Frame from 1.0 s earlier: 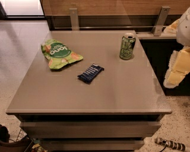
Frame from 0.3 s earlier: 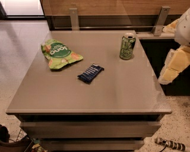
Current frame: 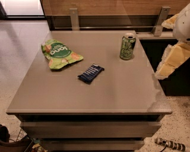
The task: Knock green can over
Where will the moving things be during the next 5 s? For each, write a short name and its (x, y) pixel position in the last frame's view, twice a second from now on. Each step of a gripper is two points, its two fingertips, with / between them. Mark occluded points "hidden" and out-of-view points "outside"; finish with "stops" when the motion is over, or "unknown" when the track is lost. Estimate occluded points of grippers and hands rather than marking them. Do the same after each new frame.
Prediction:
green soda can: (128, 47) (128, 47) (128, 47) (128, 47) (128, 47) (128, 47) (128, 47) (126, 48) (125, 48) (124, 47) (124, 45)
robot gripper: (158, 76)/(163, 25) (157, 74)/(165, 27) (152, 66)/(165, 29) (143, 60)/(159, 32) (133, 57)/(150, 34) (126, 56)/(142, 35) (122, 56)/(137, 37) (120, 51)/(131, 40) (119, 49)/(129, 42) (118, 49)/(128, 41) (118, 47)/(128, 39)

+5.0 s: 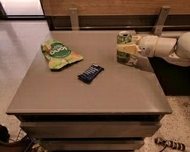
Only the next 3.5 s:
green soda can: (124, 45) (126, 38) (129, 35) (128, 41) (126, 46) (123, 53) (122, 55) (122, 55)
robot gripper: (118, 47)/(128, 39) (120, 42)/(128, 31) (122, 40)/(129, 29) (121, 46)/(127, 35) (120, 52)/(124, 41) (117, 58)/(121, 47) (115, 61)/(119, 49) (115, 61)/(119, 49)

